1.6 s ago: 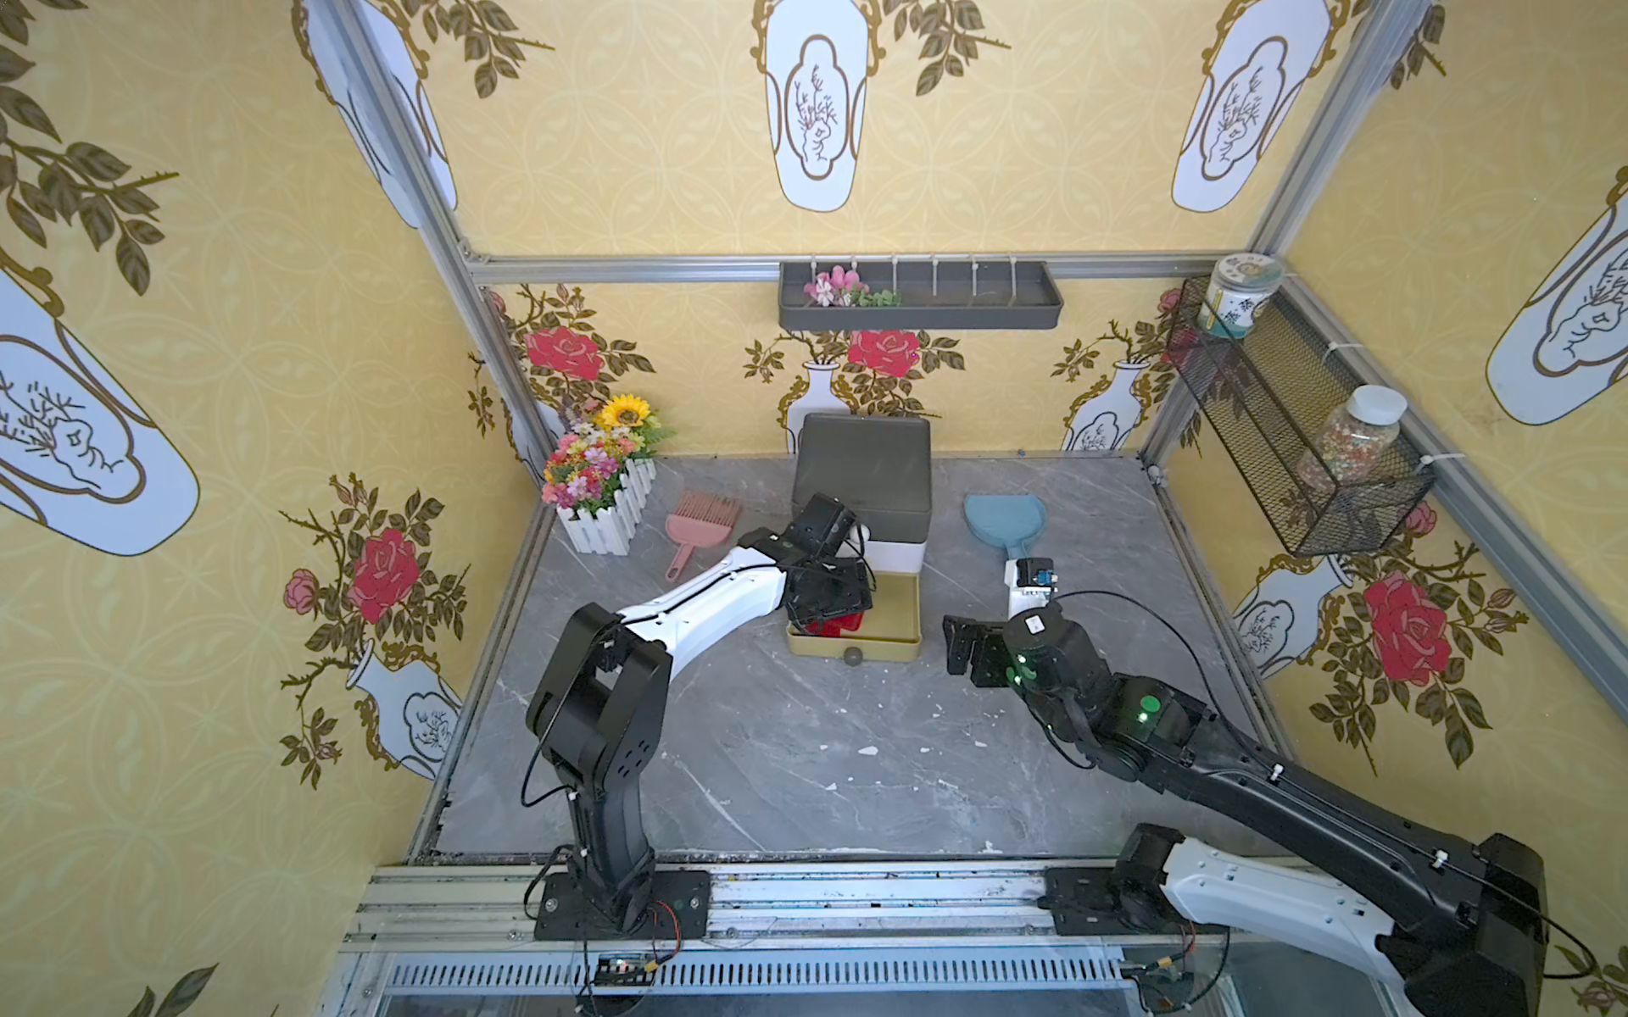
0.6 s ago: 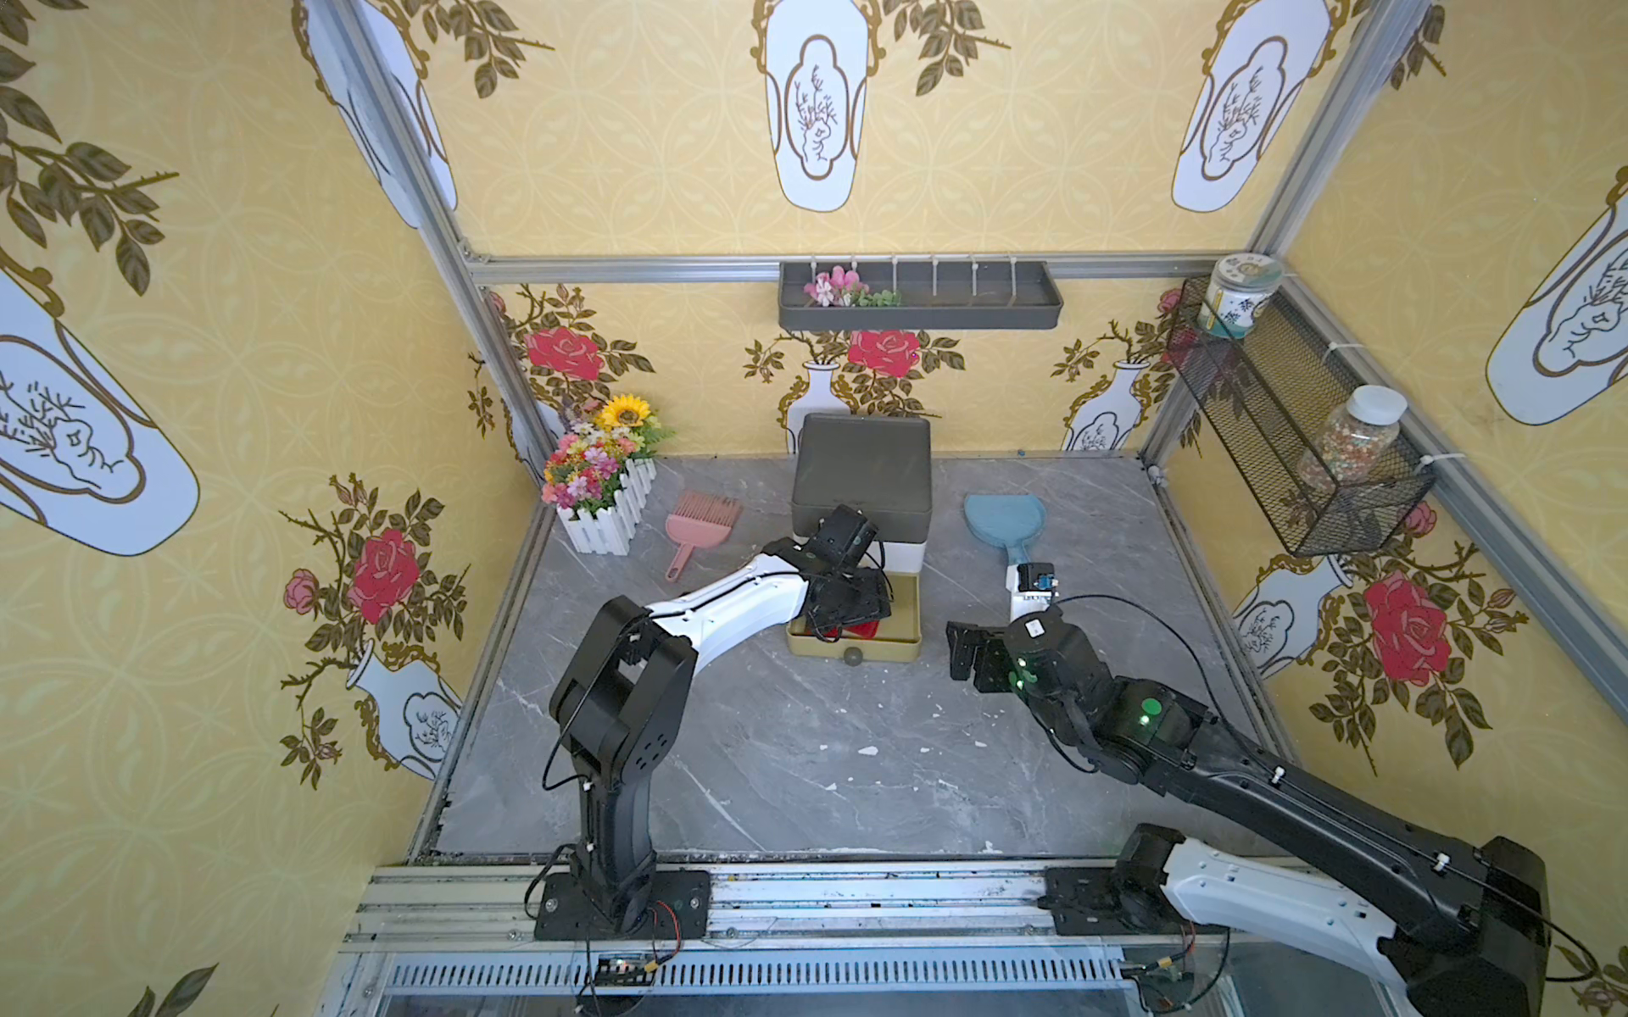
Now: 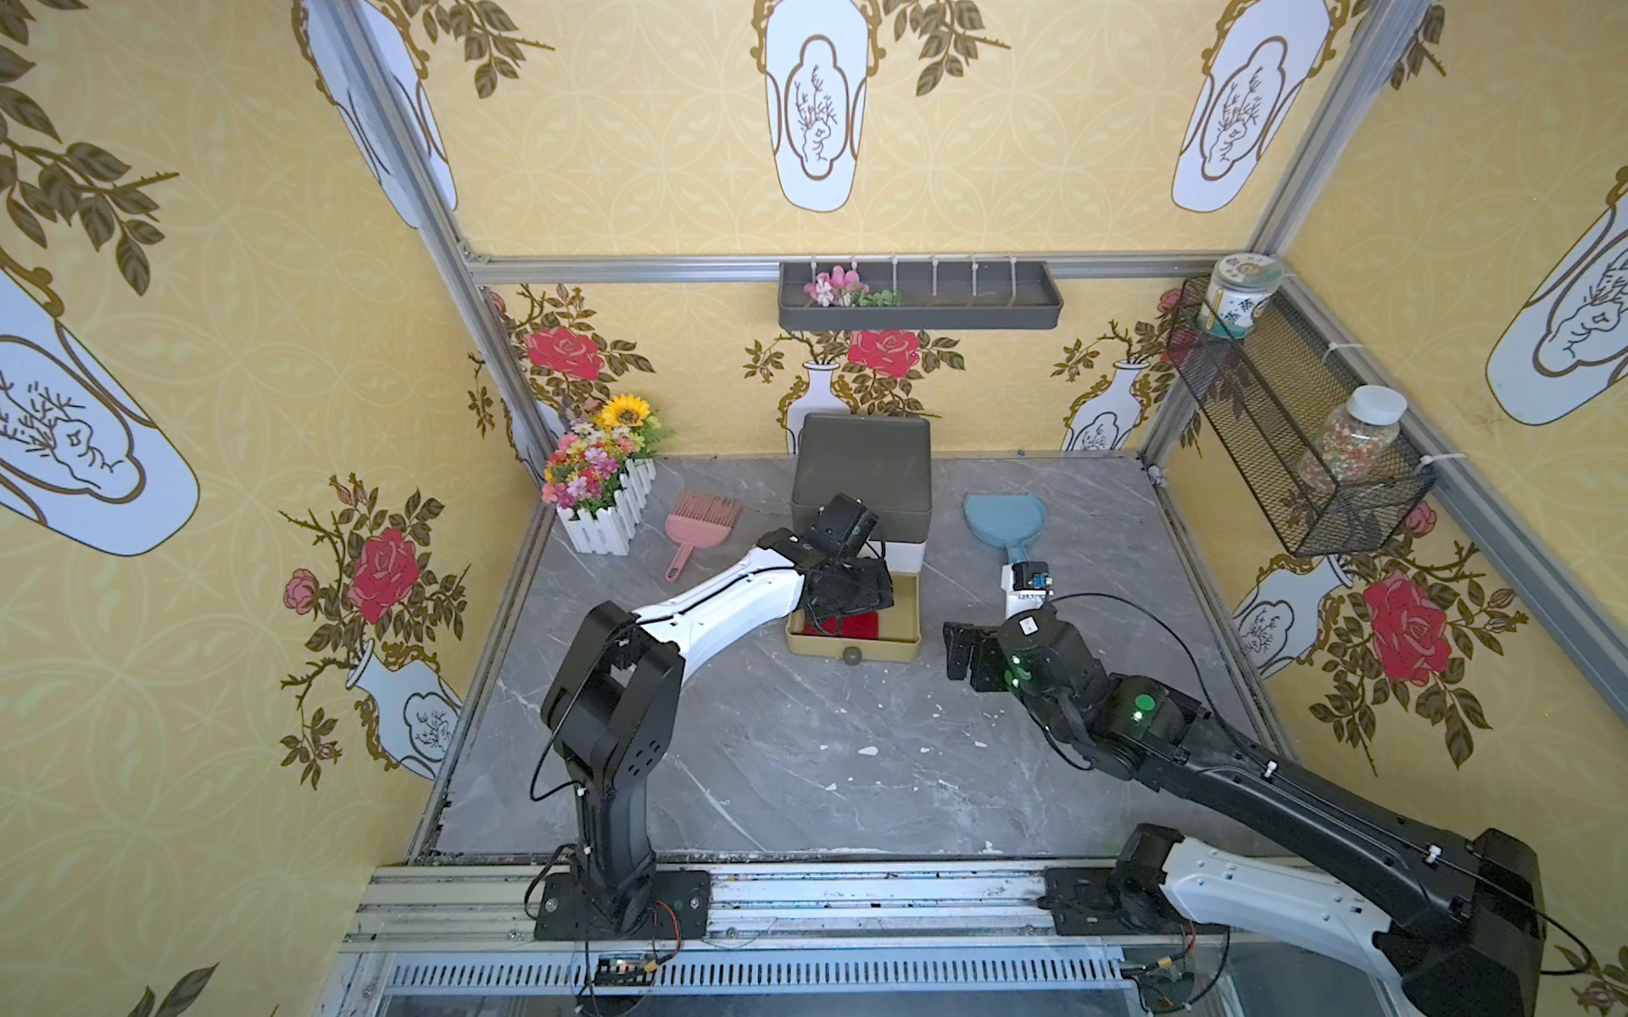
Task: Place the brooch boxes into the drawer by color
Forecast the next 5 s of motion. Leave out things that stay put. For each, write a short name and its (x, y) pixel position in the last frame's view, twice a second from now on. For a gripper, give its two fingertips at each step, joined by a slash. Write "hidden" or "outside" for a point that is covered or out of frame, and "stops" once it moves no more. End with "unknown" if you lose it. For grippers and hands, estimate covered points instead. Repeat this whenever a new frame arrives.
red brooch box: hidden hidden hidden (687, 615) (687, 615) (718, 611) (771, 605) (804, 595) (822, 595) stops
robot's left gripper: (835, 604)/(886, 592) (777, 554)/(835, 541) (663, 592)/(718, 575) (655, 612)/(708, 598) (665, 619)/(710, 607) (679, 612)/(722, 597) (754, 604)/(796, 589) (785, 594)/(826, 579) (789, 586)/(834, 569) (772, 554)/(824, 536) (659, 585)/(713, 557)
robot's right gripper: (946, 627)/(1012, 627) (933, 632)/(999, 630) (925, 634)/(990, 632) (926, 635)/(991, 633) (928, 635)/(993, 634) (928, 633)/(994, 632) (926, 631)/(992, 630) (926, 635)/(991, 633) (925, 637)/(990, 635) (888, 651)/(952, 642) (848, 637)/(850, 637)

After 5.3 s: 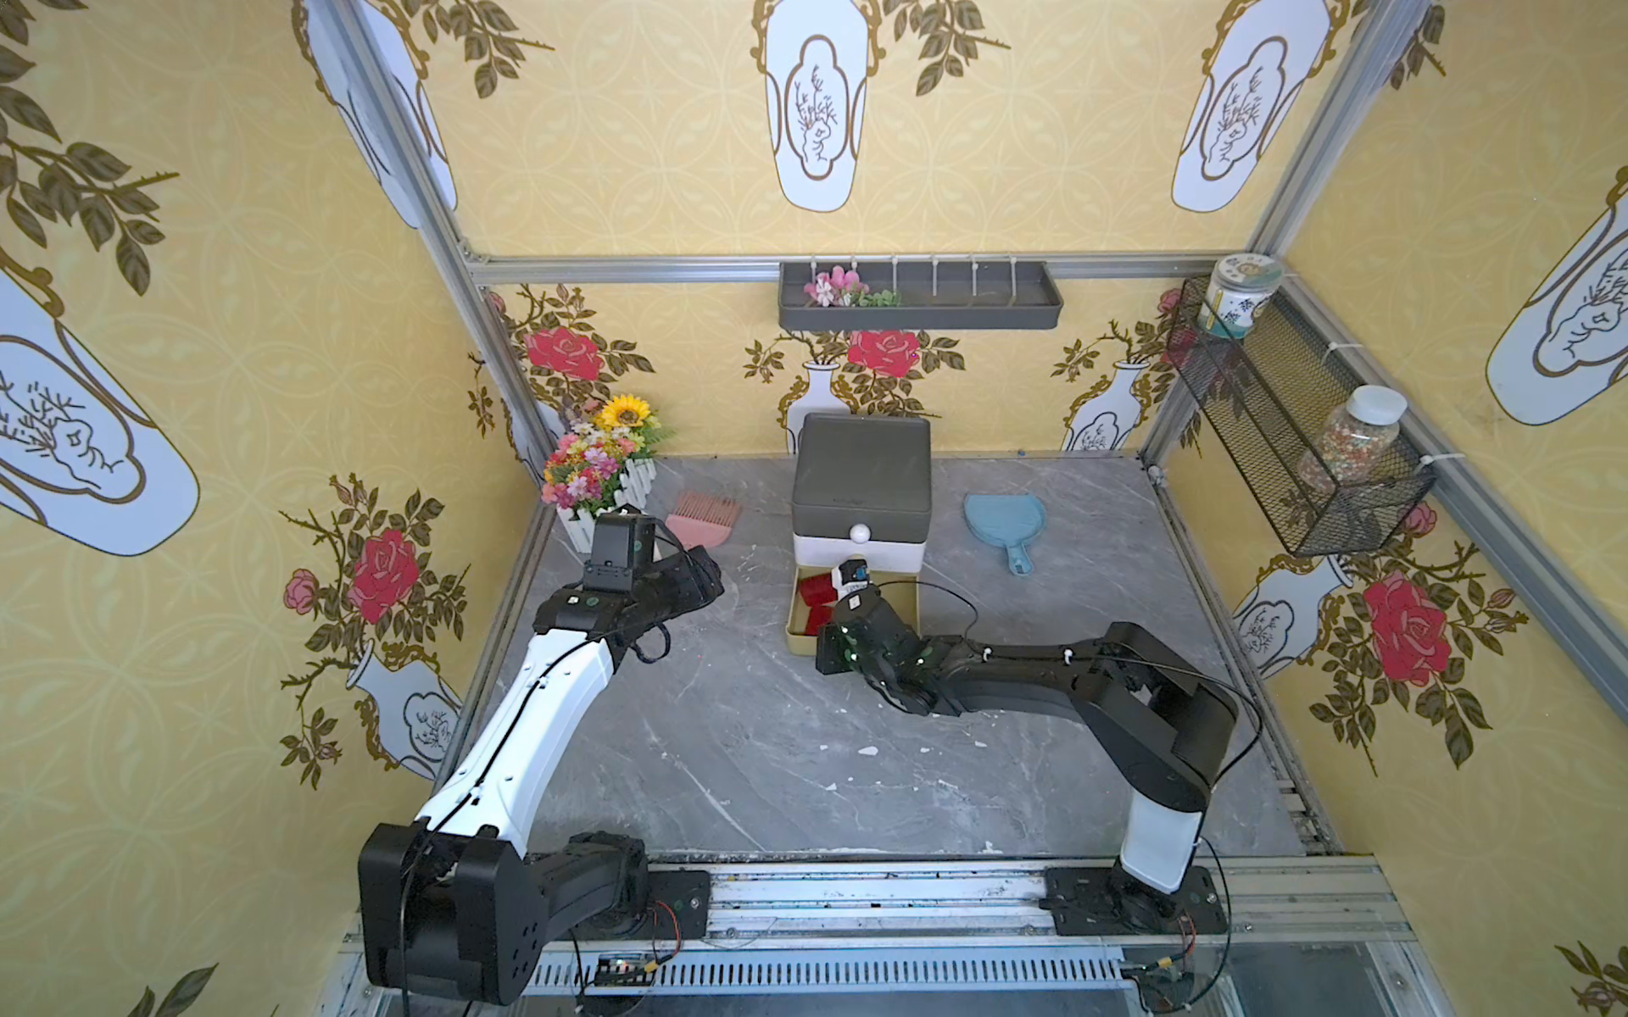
robot's right gripper: (820, 629)/(822, 629) (809, 607)/(811, 607) (810, 605)/(812, 605) (812, 599)/(814, 599) (816, 597)/(818, 596) (790, 599)/(818, 592) (833, 652)/(873, 647) (849, 666)/(876, 672) (846, 657)/(869, 664) (843, 657)/(858, 662) (850, 643)/(863, 648)

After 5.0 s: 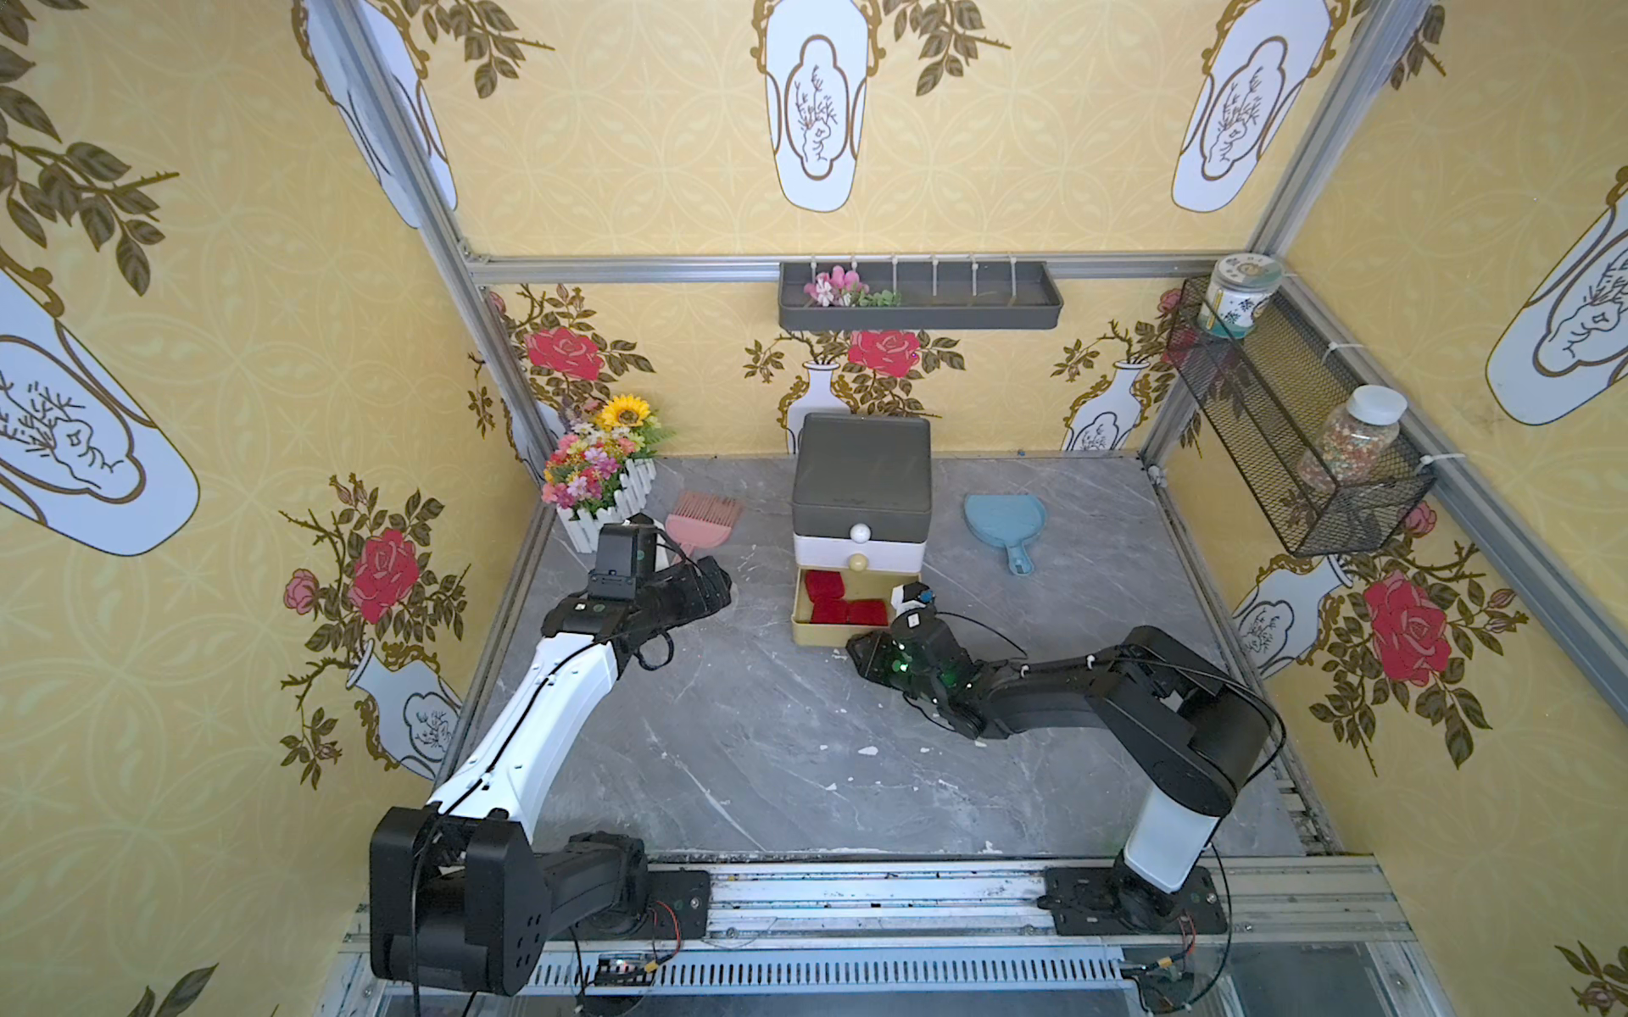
red brooch box: (867, 613) (873, 582) (878, 566) (880, 562) (880, 562) hidden hidden hidden hidden hidden hidden
red brooch box: (829, 610) (837, 582) (841, 566) (842, 562) (842, 562) hidden hidden hidden hidden hidden hidden
yellow drawer: (857, 605) (863, 578) (866, 565) (867, 562) (867, 562) (867, 553) stops
robot's left gripper: (673, 604)/(728, 579) (674, 606)/(728, 581) (676, 609)/(730, 584) (676, 608)/(730, 583) (673, 607)/(728, 581) (671, 608)/(726, 582) (669, 607)/(724, 581) (660, 592)/(718, 566) (616, 586)/(679, 561) (591, 626)/(655, 605) (592, 628)/(654, 609)
robot's right gripper: (850, 643)/(863, 648) (855, 611)/(868, 616) (862, 586)/(876, 593) (892, 597)/(905, 605) (916, 584)/(918, 585) (909, 580)/(910, 581) (906, 573)/(907, 574) (915, 582)/(931, 602) (957, 534)/(998, 554) (1065, 534)/(1128, 554) (1065, 610)/(1124, 624)

